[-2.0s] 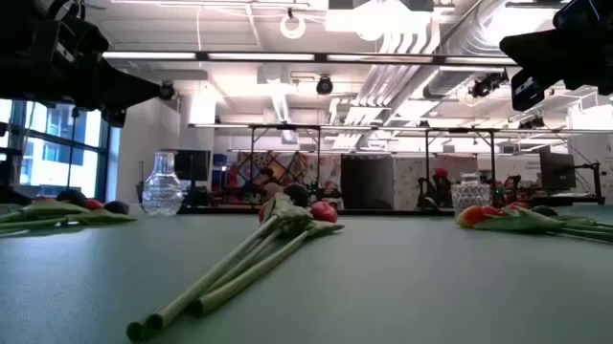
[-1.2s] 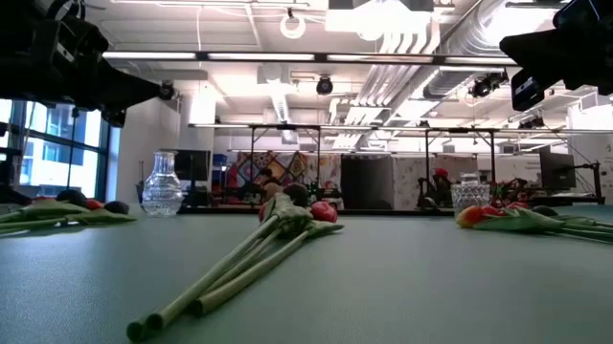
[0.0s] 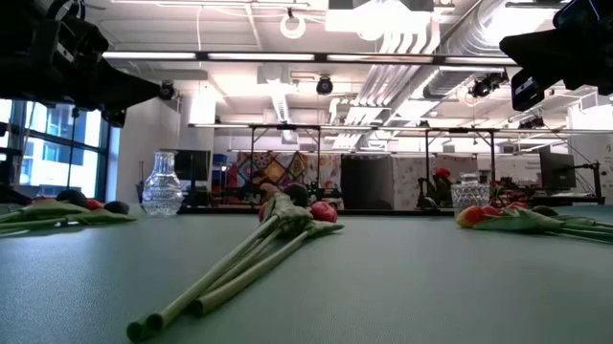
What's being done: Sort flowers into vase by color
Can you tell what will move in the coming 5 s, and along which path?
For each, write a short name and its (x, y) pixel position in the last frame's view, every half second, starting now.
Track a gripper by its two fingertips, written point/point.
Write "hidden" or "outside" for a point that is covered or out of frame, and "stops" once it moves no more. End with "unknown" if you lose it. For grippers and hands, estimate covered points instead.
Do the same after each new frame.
robot's left gripper: (161, 92)/(161, 92) (162, 87)/(162, 87) (165, 87)/(165, 87) (169, 101)/(169, 100) (175, 111)/(175, 106) (174, 115)/(175, 112) (173, 116)/(175, 114) (170, 134)/(172, 131) stops
robot's right gripper: (502, 45)/(502, 45) (488, 57)/(488, 57) (477, 83)/(477, 83) (472, 104)/(472, 104) (456, 65)/(456, 65) (444, 69)/(444, 70) (492, 164)/(510, 173) (554, 195)/(567, 198) (552, 217)/(562, 216) (554, 214)/(564, 214) (547, 216)/(558, 216)

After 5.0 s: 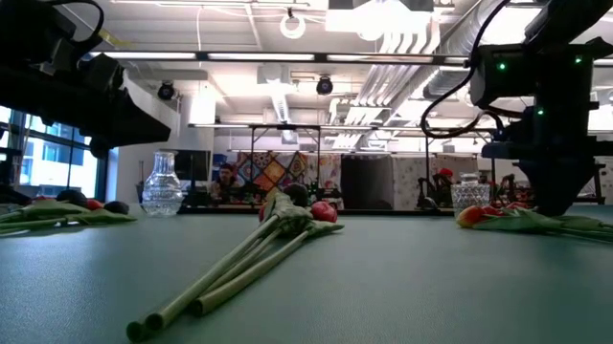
black tulip: (579, 221) (579, 221) (563, 201) (537, 181) (508, 160) (483, 136) (472, 104) (466, 104) (460, 103) (454, 106) (450, 118)
robot's left gripper: (168, 138)/(170, 134) (168, 138)/(169, 135) (168, 142)/(169, 138) (167, 152)/(168, 149) (165, 158)/(167, 156) (175, 132)/(177, 129) (181, 116)/(182, 112) (185, 125)/(186, 123) (194, 112)/(195, 109) (193, 116)/(195, 114) (189, 121)/(191, 119)
robot's right gripper: (547, 216)/(558, 216) (552, 227)/(563, 226) (543, 211)/(543, 211) (484, 132)/(484, 132) (440, 127)/(440, 127) (441, 96)/(441, 96) (461, 66)/(461, 66) (450, 33)/(450, 33) (456, 38)/(456, 38) (454, 70)/(454, 70) (453, 100)/(465, 99)

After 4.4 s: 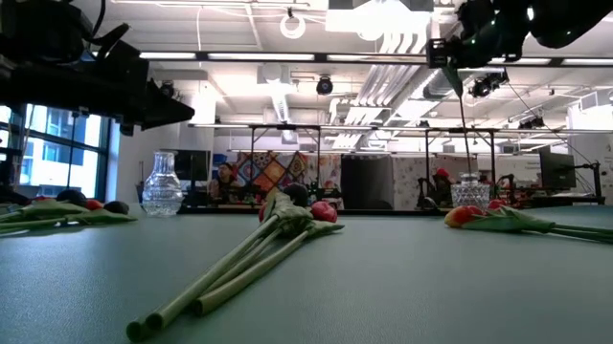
black tulip: (455, 103) (451, 115) (447, 127) (444, 137) stops
robot's left gripper: (193, 116)/(195, 114) (189, 121)/(191, 119) (187, 136)/(190, 133) (189, 135)/(191, 133) (192, 145)/(193, 142) (195, 147)/(196, 143) (203, 128)/(201, 117) (216, 135)/(219, 123) (214, 167)/(218, 156) (216, 177)/(220, 167) (215, 177)/(219, 166)
robot's right gripper: (452, 64)/(452, 64) (455, 100)/(465, 99) (453, 73)/(469, 72) (435, 92)/(447, 97) (415, 141)/(428, 147) (394, 157)/(407, 163) (388, 156)/(400, 163) (389, 181)/(404, 190) (386, 180)/(398, 189) (391, 197)/(404, 205) (321, 181)/(333, 195)

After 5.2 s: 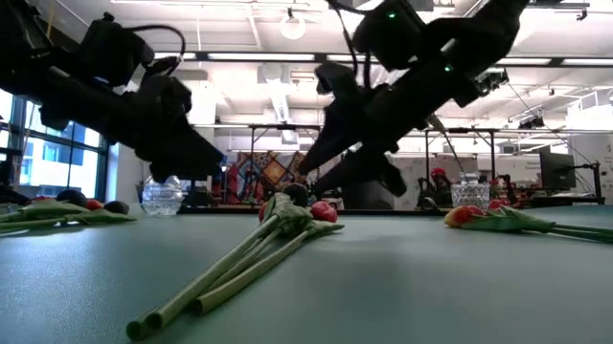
black tulip: (261, 239) (256, 241) (253, 243) (252, 243) (252, 243) (250, 246) (249, 248) stops
orange-red tulip: (225, 259) (219, 260) (214, 261) (214, 261) (212, 261) (205, 261) (197, 261) stops
red tulip: (244, 250) (241, 254) (239, 256) (239, 256) (240, 256) (246, 255) (251, 254) (254, 253) (257, 253) (261, 253) (263, 254)
pink tulip: (283, 250) (284, 250) (284, 250) (284, 250) (285, 250) (288, 250) (291, 250) (293, 250) (295, 250) stops
robot's left gripper: (223, 170)/(224, 158) (241, 188)/(242, 179) (239, 198)/(240, 190) stops
robot's right gripper: (299, 176)/(311, 191) (289, 201)/(297, 210) (290, 199)/(294, 204) (288, 204)/(293, 208) (286, 201)/(291, 206) (286, 201)/(291, 206) (279, 218)/(284, 223) (274, 211)/(275, 212) (267, 204)/(283, 222) (276, 214)/(287, 224) (279, 216)/(289, 225)

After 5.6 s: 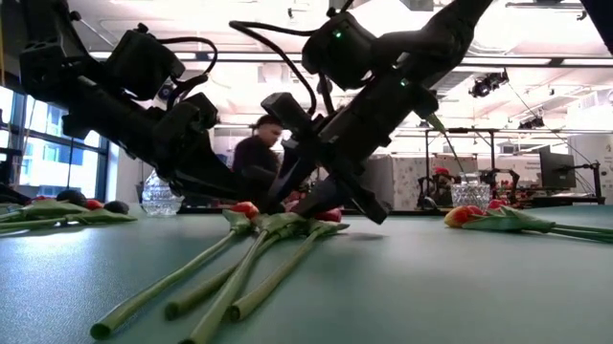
black tulip: (247, 252) (313, 243) (299, 173) (302, 191) (311, 234) (311, 234) (308, 235) (302, 236) (300, 234) (301, 232) (310, 225)
red tulip: (249, 257) (391, 251) (328, 191) (338, 204) (372, 238) (372, 238) (370, 238) (368, 238) (367, 238) (370, 237) (386, 229)
pink tulip: (298, 251) (377, 254) (395, 254) (395, 254) (397, 253) (397, 253) (397, 253) (397, 253) (397, 253) (401, 251) (426, 238)
robot's left gripper: (240, 197)/(242, 189) (239, 197)/(242, 190) (237, 201)/(239, 194) (236, 202)/(238, 195) (231, 206)/(234, 200) (225, 186)/(231, 182) (213, 169)/(219, 162) (209, 167)/(216, 161) (197, 181)/(204, 175) (199, 178)/(207, 173) (203, 174)/(210, 169)
robot's right gripper: (266, 214)/(279, 226) (274, 220)/(274, 221) (256, 159)/(256, 159) (313, 111)/(313, 111) (293, 187)/(293, 187) (268, 196)/(268, 196) (255, 197)/(270, 203) (261, 222)/(268, 225) (276, 195)/(279, 196) (257, 214)/(274, 221) (255, 223)/(260, 226)

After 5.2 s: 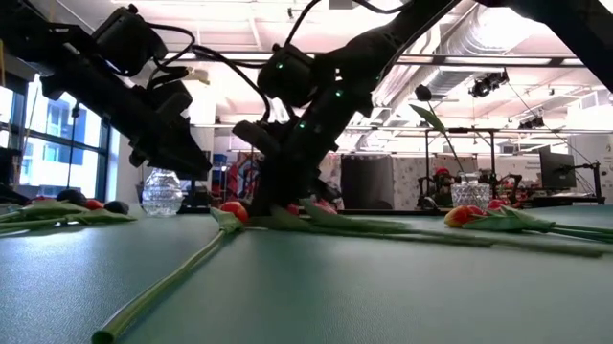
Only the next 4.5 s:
black tulip: (314, 222) (287, 119) (343, 59) (390, 68) (438, 71) (455, 82) (455, 97) (457, 115) (460, 139) (459, 141)
robot's right gripper: (251, 219)/(252, 220) (234, 91)/(234, 91) (313, 23)/(313, 23) (388, 14)/(388, 14) (439, 14)/(439, 14) (448, 29)/(448, 29) (444, 52)/(444, 52) (444, 80)/(444, 80) (450, 121)/(462, 121) (454, 116)/(468, 118)

